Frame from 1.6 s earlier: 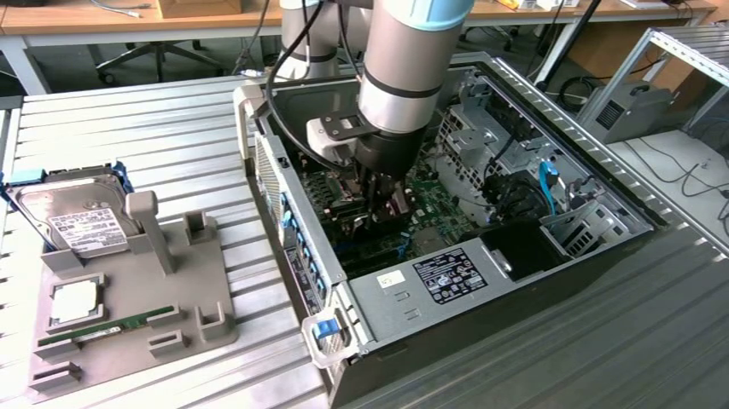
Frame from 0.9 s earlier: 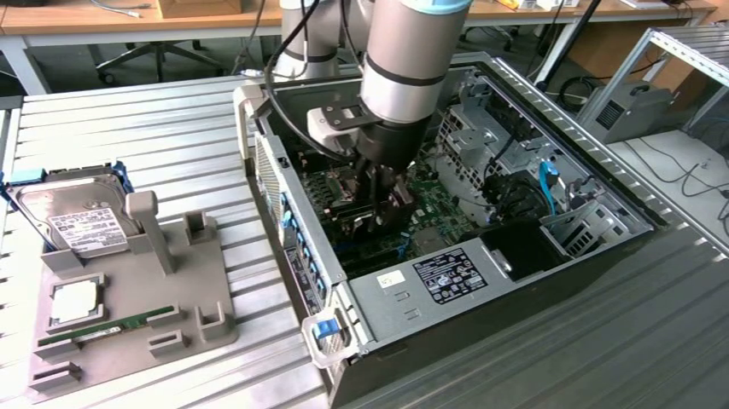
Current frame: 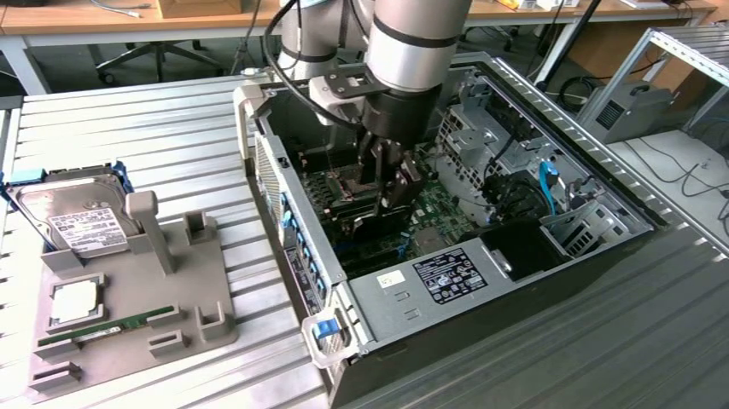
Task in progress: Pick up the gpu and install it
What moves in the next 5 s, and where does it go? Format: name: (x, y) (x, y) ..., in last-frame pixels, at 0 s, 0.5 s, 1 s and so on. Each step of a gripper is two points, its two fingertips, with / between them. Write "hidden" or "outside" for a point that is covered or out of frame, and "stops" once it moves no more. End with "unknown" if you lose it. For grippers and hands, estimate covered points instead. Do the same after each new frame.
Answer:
gripper: (367, 179)/(383, 207) (370, 169)/(386, 197) (371, 165)/(387, 194) (371, 165)/(387, 194) (371, 165)/(387, 194) (372, 168)/(385, 192) (375, 175)/(381, 186) (378, 180)/(378, 181) stops

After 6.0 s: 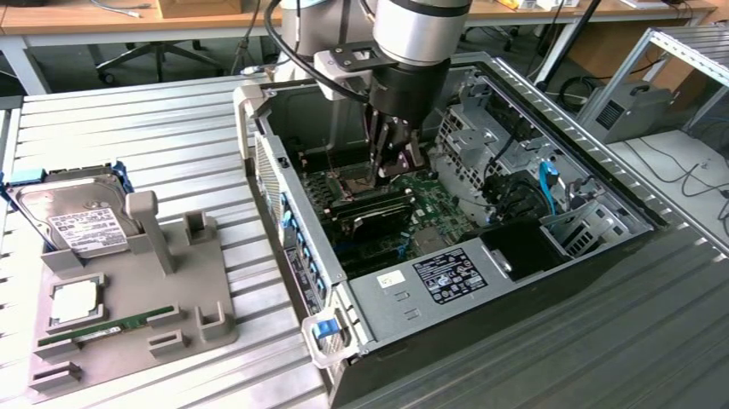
gripper: (379, 179)/(379, 179) (379, 181)/(379, 181) (379, 181)/(379, 181) (378, 182)/(379, 182) (378, 183)/(378, 184) (377, 186)/(377, 186) (377, 186)/(377, 186) (377, 188)/(377, 188) (376, 192)/(376, 192) stops

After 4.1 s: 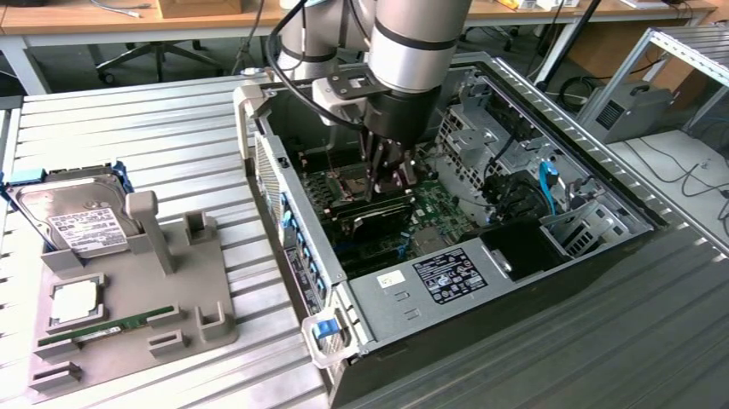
gripper: (375, 192)/(376, 193) (375, 194)/(375, 194) (373, 193)/(373, 194) (370, 192)/(371, 192) (368, 194)/(369, 195) (368, 197)/(368, 197) (367, 199)/(367, 200) stops

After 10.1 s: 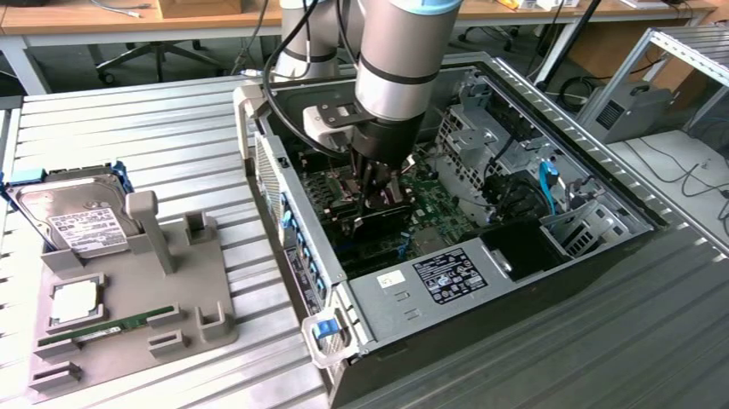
gripper: (366, 207)/(366, 208) (366, 207)/(366, 208) (366, 207)/(366, 208) (365, 208)/(365, 208) (363, 208)/(364, 209) (363, 208)/(363, 209) (363, 208)/(364, 208) (364, 205)/(364, 205) (365, 200)/(365, 200) (367, 194)/(367, 194) (367, 191)/(368, 191)

